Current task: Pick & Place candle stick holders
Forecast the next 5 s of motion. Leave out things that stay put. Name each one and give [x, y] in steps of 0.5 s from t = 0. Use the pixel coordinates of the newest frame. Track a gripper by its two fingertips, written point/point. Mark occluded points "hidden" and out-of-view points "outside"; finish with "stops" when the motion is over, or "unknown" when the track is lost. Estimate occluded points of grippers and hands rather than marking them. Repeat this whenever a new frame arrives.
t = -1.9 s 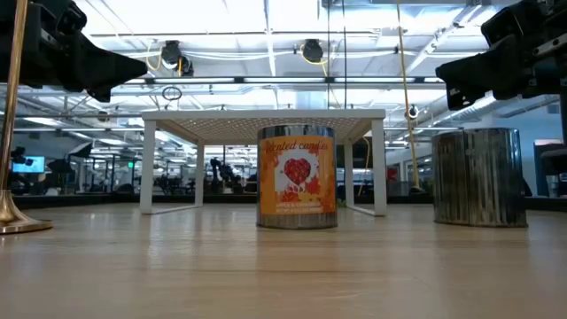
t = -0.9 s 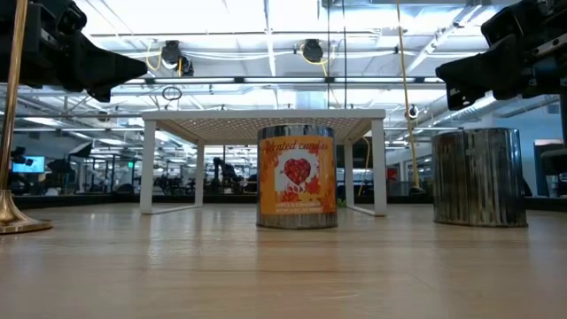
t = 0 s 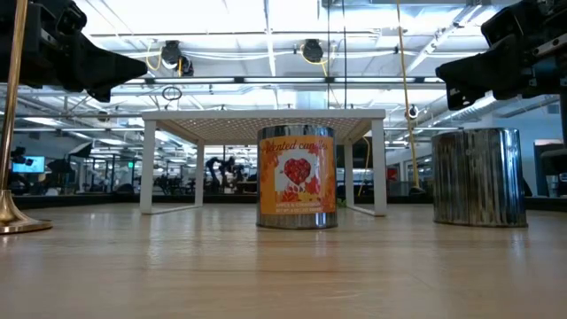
robot's left gripper: [146, 67]/[144, 65] [146, 67]/[144, 65] [146, 67]/[144, 65] [146, 67]/[144, 65] [146, 67]/[144, 65] [146, 67]/[144, 65] [146, 67]/[144, 65] [146, 67]/[144, 65] [146, 67]/[144, 64] [135, 77]/[131, 74] [113, 93]/[97, 87]
robot's right gripper: [443, 75]/[440, 77] [443, 75]/[440, 77] [443, 75]/[440, 77] [443, 75]/[440, 77] [443, 75]/[440, 77] [443, 75]/[440, 77] [443, 75]/[440, 77] [443, 75]/[440, 77] [443, 69]/[440, 71] [447, 14]/[444, 16] [446, 11]/[443, 14]

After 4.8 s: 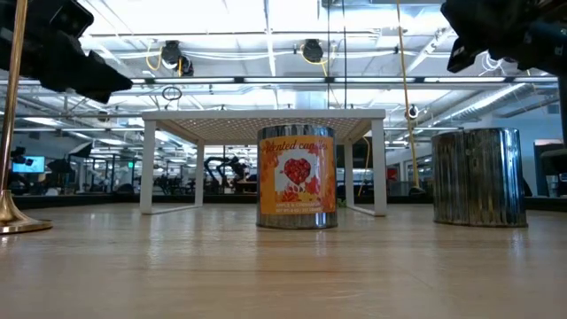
copper-gold candlestick holder: [12, 120] [12, 120] [12, 120] [11, 119] [34, 99] [57, 79] [92, 56] [165, 29] [196, 49] [226, 69] [221, 69]
robot's left gripper: [131, 85]/[125, 82] [78, 104]/[48, 93] [48, 100]/[3, 85] [45, 94]/outside [53, 59]/outside [49, 29]/[42, 26] outside outside [238, 11]/[238, 11] [239, 48]/[240, 48] [237, 57]/[238, 56]
robot's right gripper: [448, 7]/[445, 10] [445, 14]/[442, 16] [445, 13]/[442, 16] [443, 19]/[440, 21] [439, 26]/[437, 28] [439, 26]/[436, 29] [426, 38]/[424, 40] [427, 26]/[425, 29] [423, 35]/[421, 37] [425, 25]/[423, 28] [424, 26]/[423, 28]

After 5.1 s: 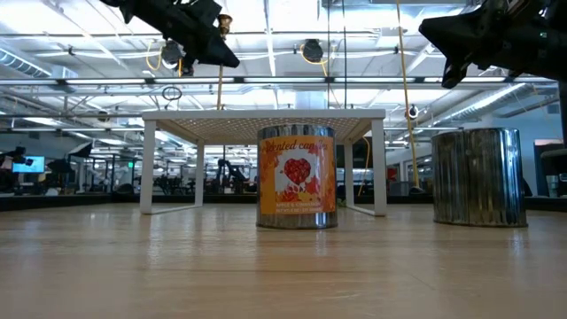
robot's left gripper: [236, 60]/[238, 58] [228, 70]/[231, 68] [218, 50]/[221, 47] [194, 33]/[196, 28] [186, 26]/[185, 18] [186, 22]/[184, 14] [185, 18]/[183, 9] [185, 14]/[182, 4] [190, 5]/outside stops
robot's right gripper: [424, 26]/[423, 28] [424, 25]/[423, 27] [434, 11]/[423, 23] outside outside outside outside outside outside outside outside

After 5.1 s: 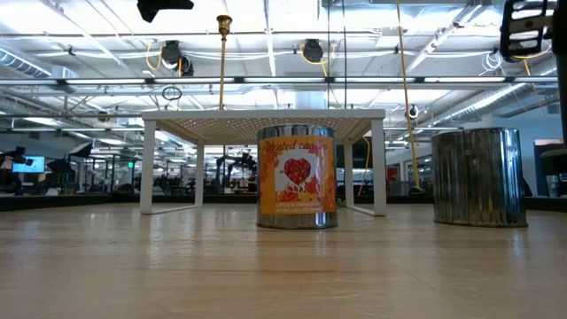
black candlestick holder: hidden hidden hidden [429, 34] [343, 22] [290, 41] [280, 60] [279, 77] [278, 82] [275, 84] [272, 85]
robot's right gripper: outside outside outside outside outside outside/[283, 3] [265, 48]/[269, 52] [264, 57]/[268, 61] [264, 63]/[269, 67] [262, 62]/[271, 69] [260, 56]/[272, 64]

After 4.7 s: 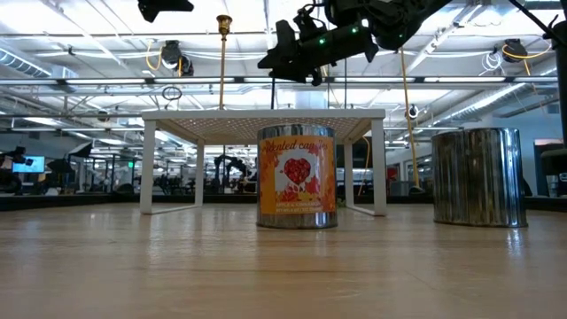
robot's right gripper: [261, 59]/[271, 68] [263, 42]/[275, 51] [293, 10]/[301, 22] outside outside outside outside outside outside outside outside

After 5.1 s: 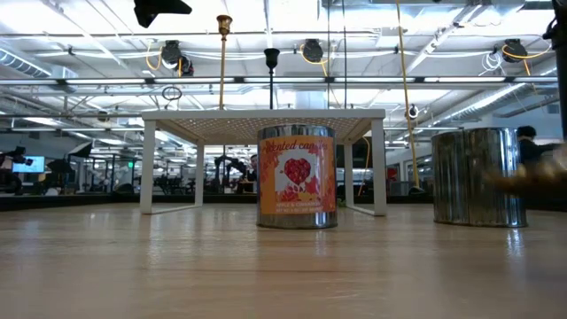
gold candlestick holder: [539, 172] [293, 9] [313, 34] [320, 64] [315, 68] [322, 67] stops
robot's left gripper: [190, 8]/outside [189, 10]/outside [183, 19]/[181, 7] [182, 9]/outside [180, 2]/outside [180, 1]/outside outside [122, 10]/outside [6, 40]/outside outside outside
robot's right gripper: outside outside outside [309, 34]/[310, 35] [305, 43]/[306, 44] [304, 45]/[309, 49] [307, 58]/[318, 63] [310, 62]/[321, 67] [335, 78]/[345, 81] [336, 58]/[344, 67] [331, 31]/[337, 46]

